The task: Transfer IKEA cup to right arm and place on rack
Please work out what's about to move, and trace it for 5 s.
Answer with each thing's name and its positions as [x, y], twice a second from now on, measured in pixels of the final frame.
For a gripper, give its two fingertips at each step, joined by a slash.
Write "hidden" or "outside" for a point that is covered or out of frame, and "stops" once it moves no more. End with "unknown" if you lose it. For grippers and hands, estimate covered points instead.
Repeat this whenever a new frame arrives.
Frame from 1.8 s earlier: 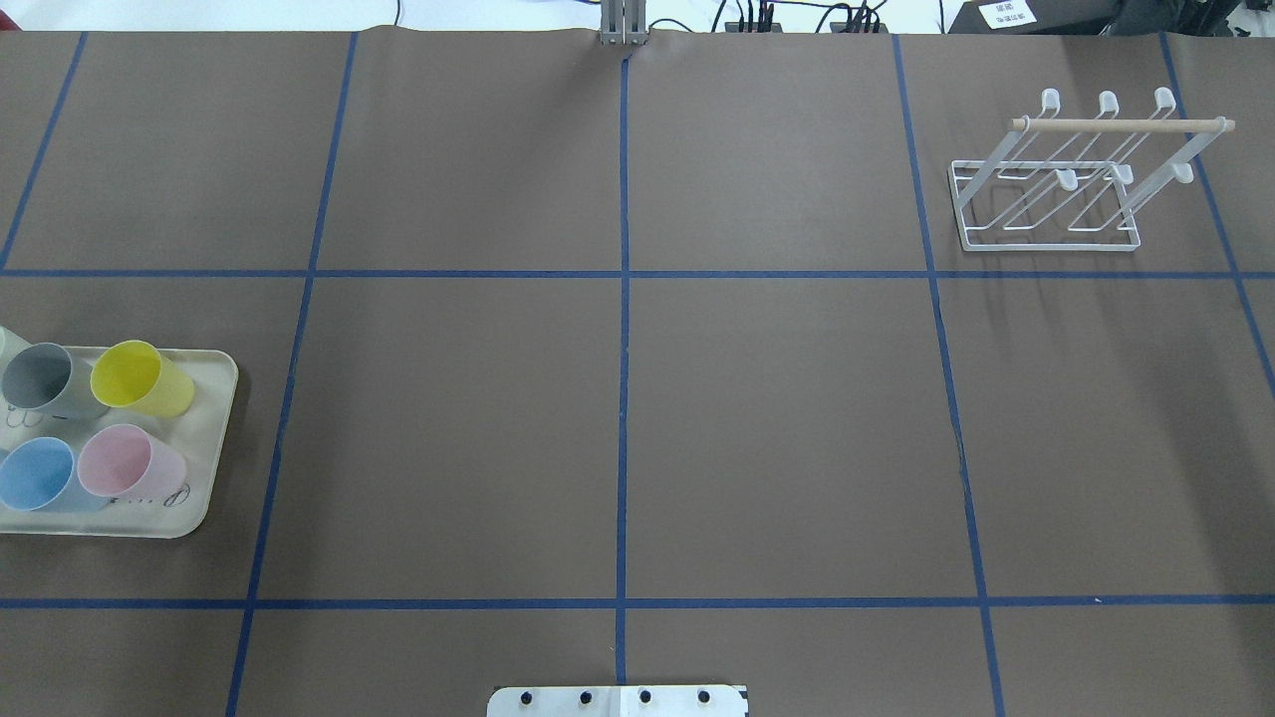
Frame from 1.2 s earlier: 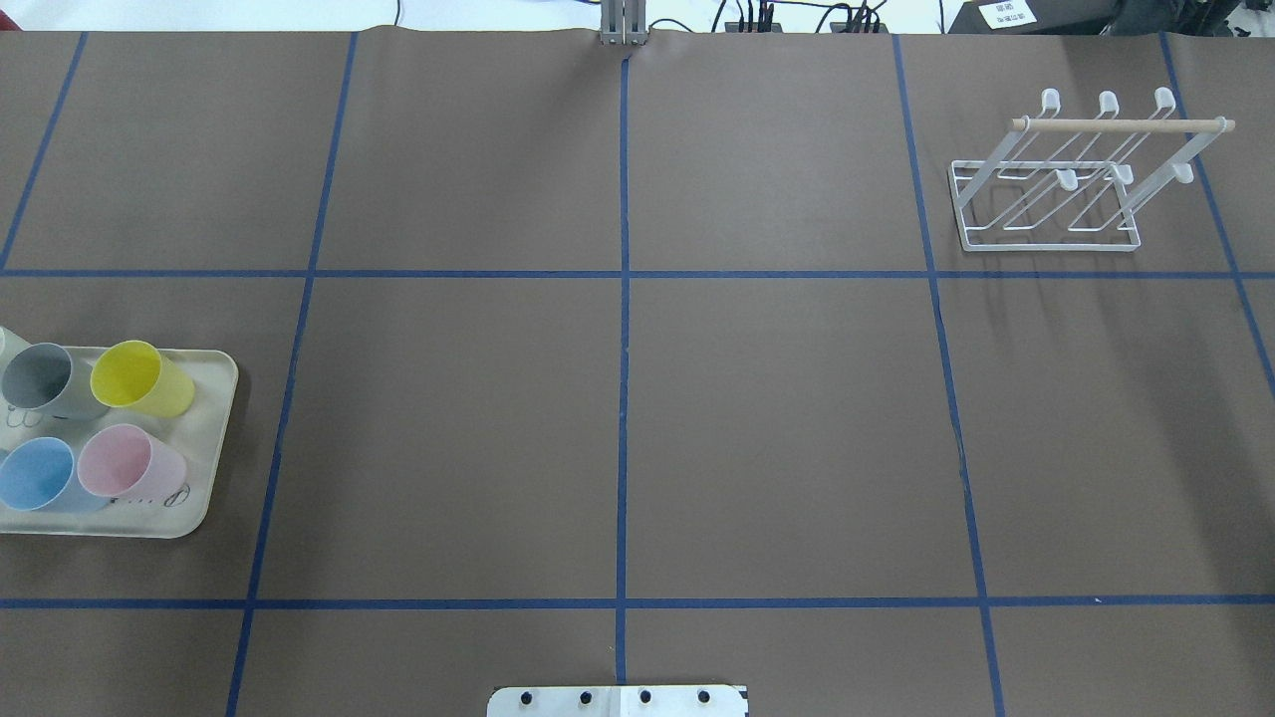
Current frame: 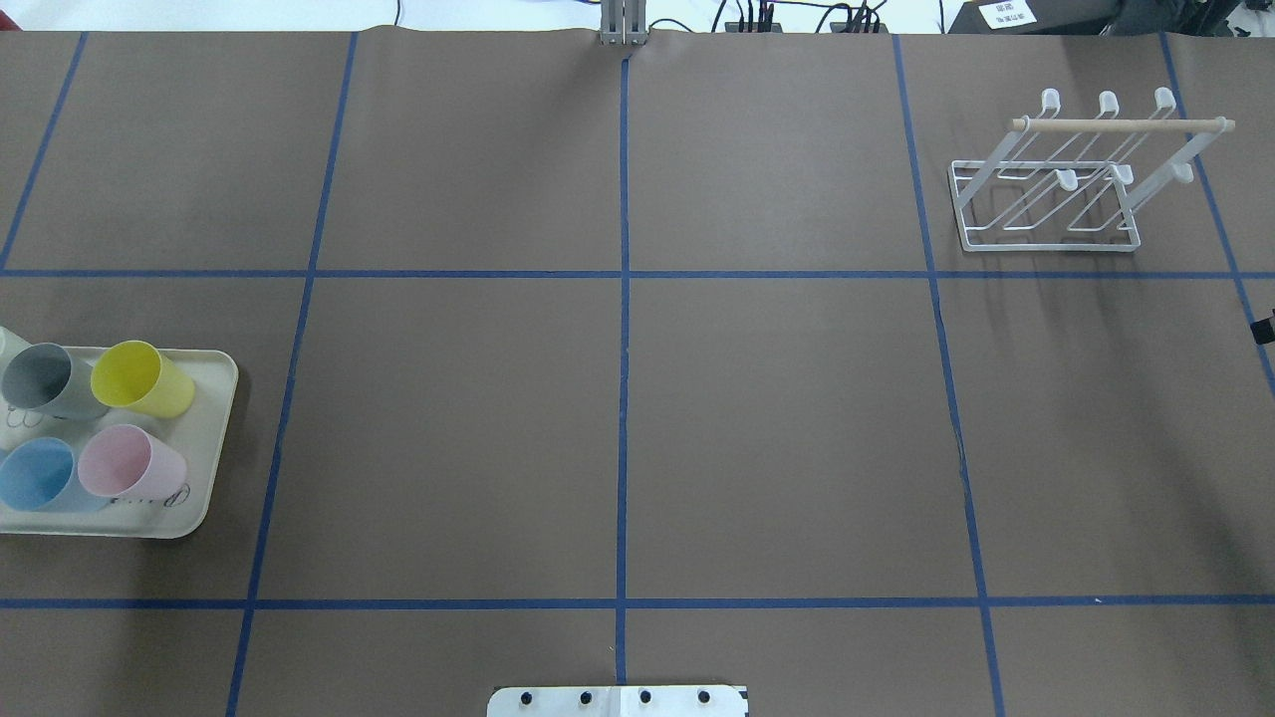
white cup: [4, 353] [4, 353] [4, 353] [4, 353] [4, 352] [4, 350] [4, 349] [4, 346] [6, 337] [9, 319] [12, 282]
robot's right gripper: [1259, 334]/outside [1253, 335]/outside [1252, 336]/outside [1252, 336]/outside [1252, 337]/outside [1253, 338]/outside [1252, 337]/outside [1251, 337]/outside [1251, 335]/outside [1241, 323]/outside [1209, 282]/[1273, 255]

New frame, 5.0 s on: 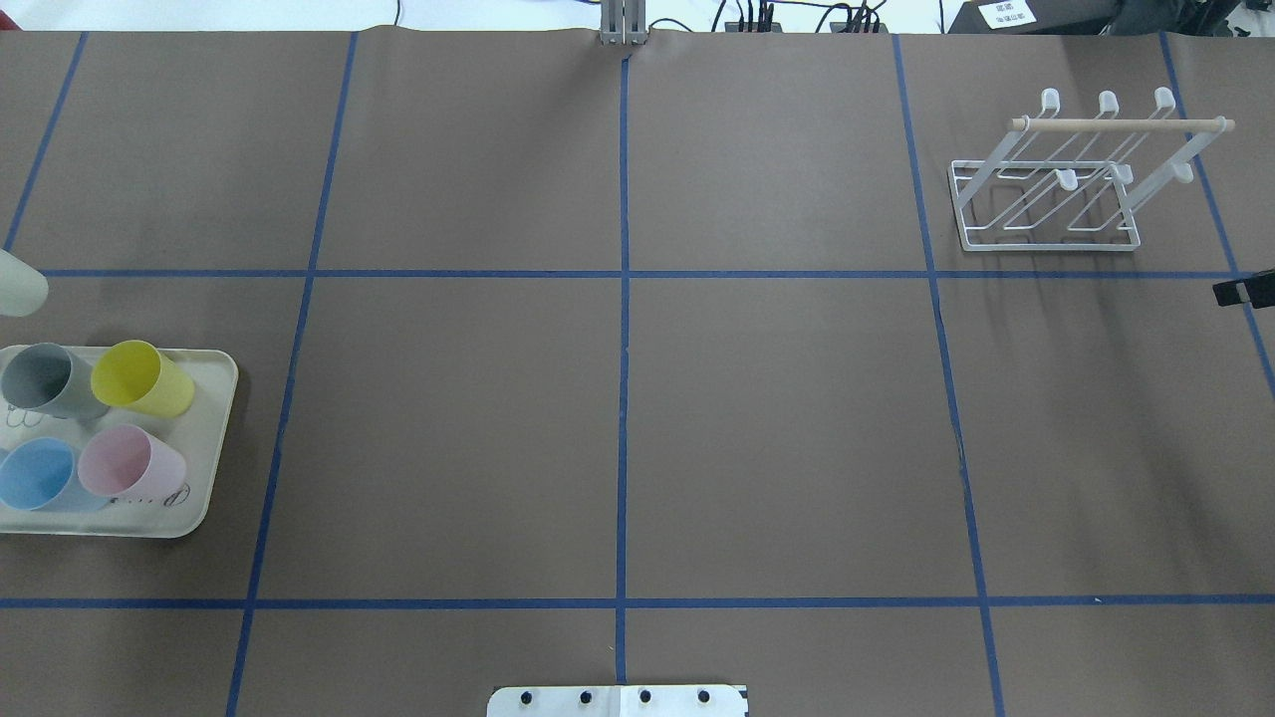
white cup: [12, 283] [19, 266] [27, 250] [39, 233] [61, 190] [82, 146] [113, 113] [147, 83] [165, 74] [234, 84] [338, 136]
robot's left gripper: outside outside outside outside [4, 187]/[6, 187] [39, 139]/[41, 138] [79, 106]/[81, 104] [98, 95]/[100, 94] [113, 90]/[115, 88] [181, 100]/[183, 97] [288, 156]/[289, 154]
robot's right gripper: [1212, 286]/outside [1165, 231]/[1225, 197] [1128, 188]/[1186, 150] [1059, 167]/[1114, 120] [956, 189]/[1004, 134] [876, 184]/[928, 123] [807, 197]/[860, 129] [743, 226]/[797, 155] [676, 249]/[735, 176] [572, 267]/[635, 186] [512, 254]/[575, 169]

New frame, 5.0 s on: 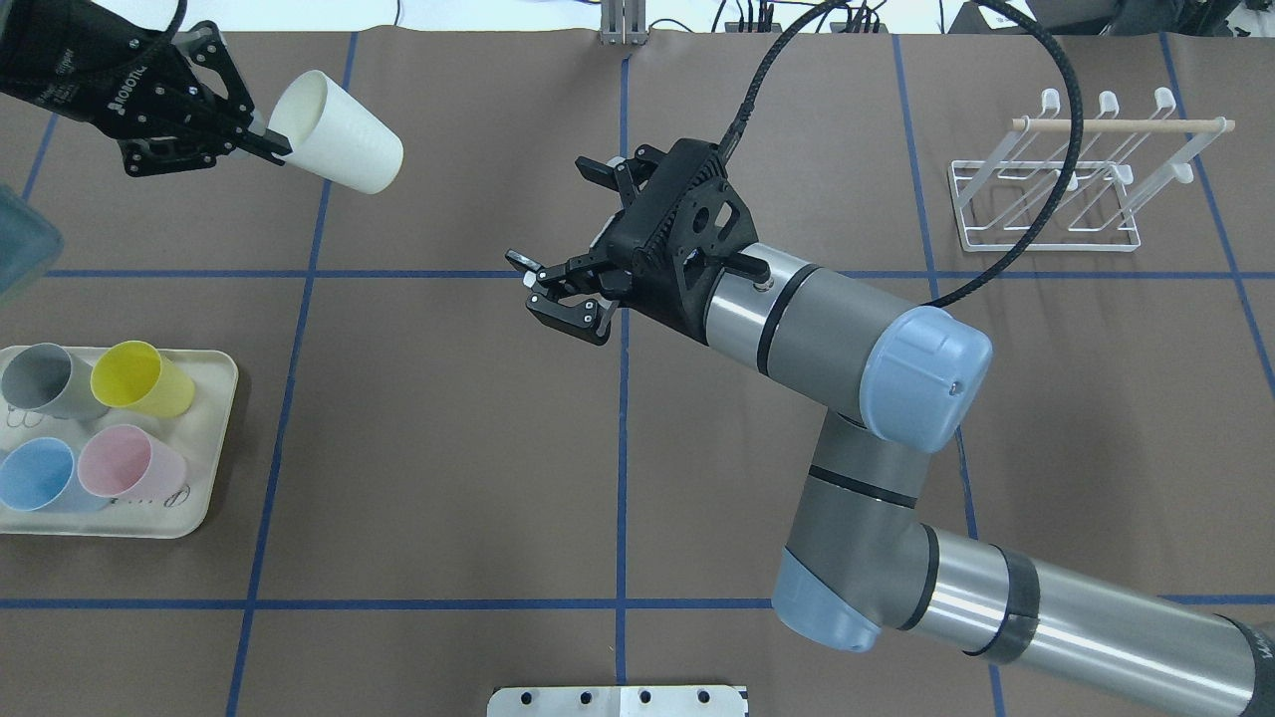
white cup: [335, 133] [382, 159] [413, 142] [442, 139] [474, 155] [484, 161] [490, 166] [493, 170] [499, 171] [530, 153] [601, 119]
robot's left gripper: [284, 153]/[285, 151] [325, 183]/[327, 181] [362, 155]/[364, 153] [392, 162]/[394, 160] [419, 175]/[421, 172] [432, 175]/[434, 172] [437, 177]/[439, 174] [441, 178]/[445, 174] [395, 201]/[462, 125] [353, 173]/[426, 86] [263, 143]/[325, 73]
robot's right gripper: [514, 256]/[576, 171] [509, 243]/[572, 160] [502, 255]/[566, 172] [489, 264]/[552, 176] [481, 265]/[543, 174] [481, 264]/[542, 172] [486, 249]/[540, 169] [492, 236]/[536, 171] [500, 236]/[544, 172] [529, 219]/[569, 159] [599, 180]/[638, 124]

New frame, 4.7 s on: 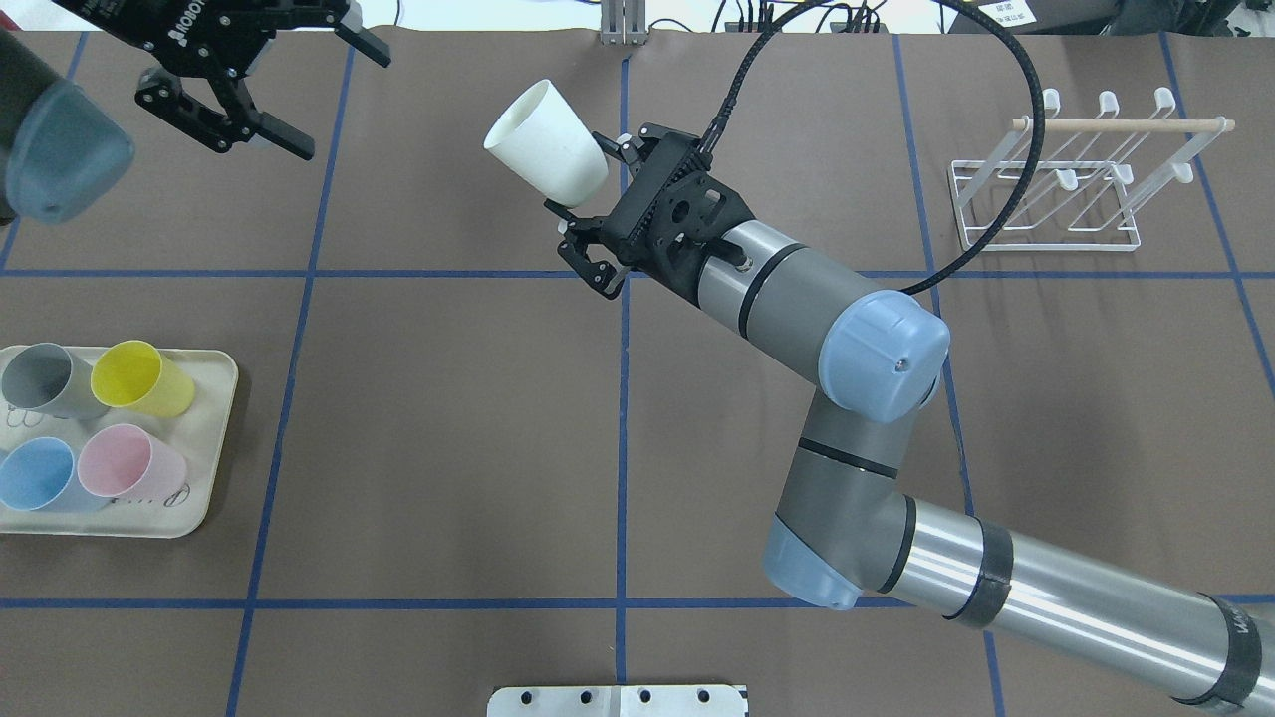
white cup: [546, 143] [636, 104] [731, 74] hidden hidden hidden [1029, 32] [1043, 50] [1046, 65] [1044, 75] [1038, 83]
robot's left gripper: [321, 151]/[390, 67] [227, 152]/[288, 95] [108, 155]/[179, 138] outside/[69, 182] outside/[23, 202] outside outside stops
robot's right gripper: [551, 204]/[591, 146] [637, 165]/[678, 108] [751, 131]/[792, 72] [868, 85]/[898, 18] [995, 31]/outside outside outside [1128, 14]/outside [1118, 37]/[1066, 10] [1098, 62]/[1048, 37] [1084, 72]/[1035, 47]

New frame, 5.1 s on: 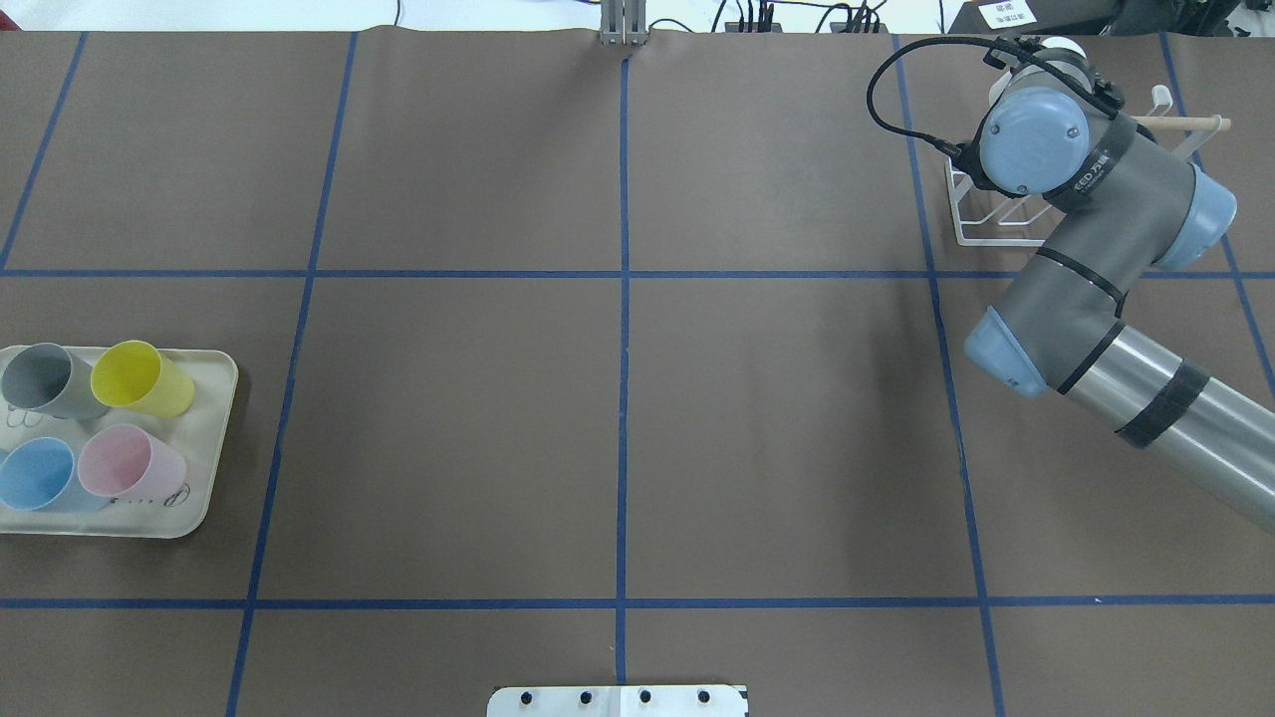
white cup: [1036, 86] [1032, 111] [1032, 114] [1032, 114] hidden hidden hidden [1032, 114] stops
grey cup: [54, 382] [54, 382] [54, 382] [54, 382] [54, 382] [54, 382] [54, 382] [54, 382] [45, 374] [34, 363] [23, 346]
robot's left gripper: outside outside outside outside outside outside outside/[22, 361] outside/[27, 368] [16, 383]/[33, 386] [34, 398]/[36, 398] outside
robot's right gripper: [1082, 74]/[1032, 49] [1087, 83]/[1018, 48] [1076, 51]/[1010, 5] [1014, 72]/outside [911, 129]/[954, 45] [827, 177]/[892, 117] [809, 200]/[876, 144] [805, 204]/[873, 153] [804, 206]/[873, 156] [802, 206]/[870, 156] [794, 206]/[862, 156]

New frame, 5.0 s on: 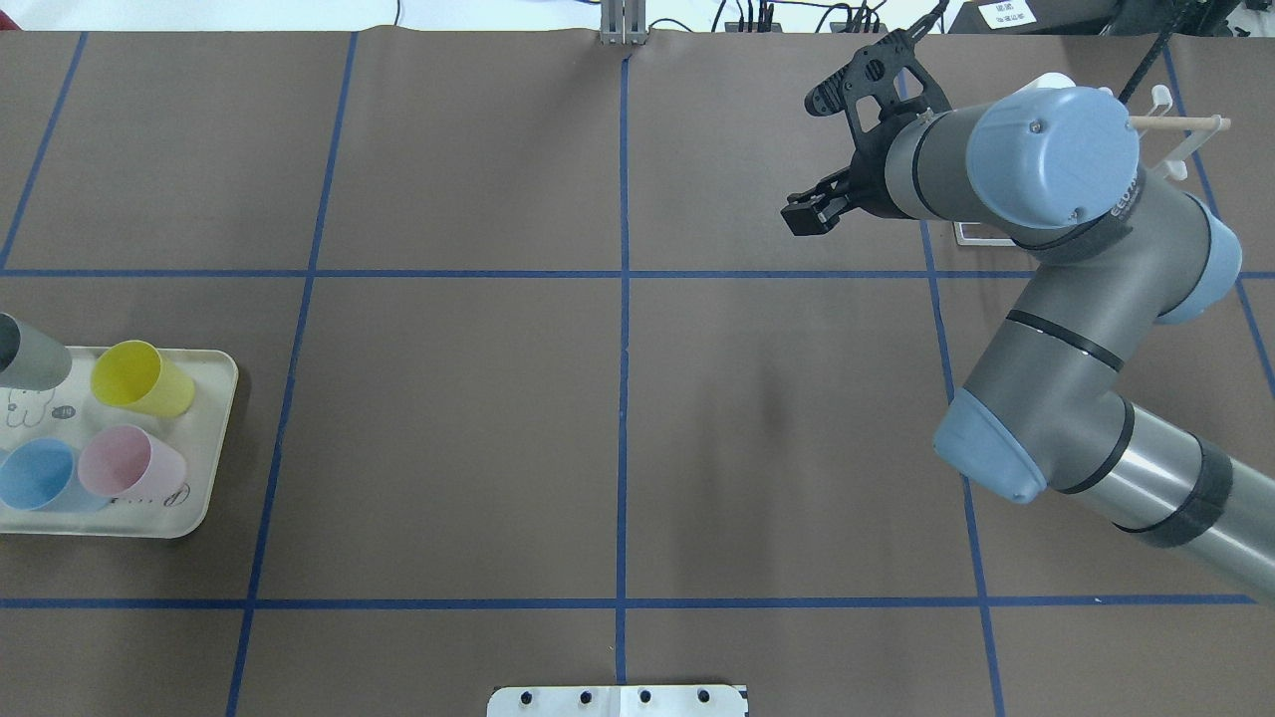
grey cup: [24, 353] [12, 243] [50, 152] [128, 71] [230, 71] [309, 85] [362, 106] [390, 132] [409, 145] [421, 147] [430, 148]
robot's left gripper: outside outside outside [80, 93]/[82, 91] [200, 102]/[202, 100] [274, 116]/[277, 113] [316, 134]/[318, 131] [341, 161]/[344, 158] [363, 176]/[366, 174] [378, 176]/[380, 173] [387, 177]/[390, 174]
robot's right gripper: [795, 206]/[863, 155] [758, 204]/[826, 152] [681, 187]/[750, 131] [600, 201]/[671, 138] [516, 222]/[588, 147] [481, 239]/[549, 154] [451, 262]/[524, 178] [440, 262]/[515, 178] [439, 257]/[515, 173] [437, 259]/[511, 171] [430, 257]/[504, 168]

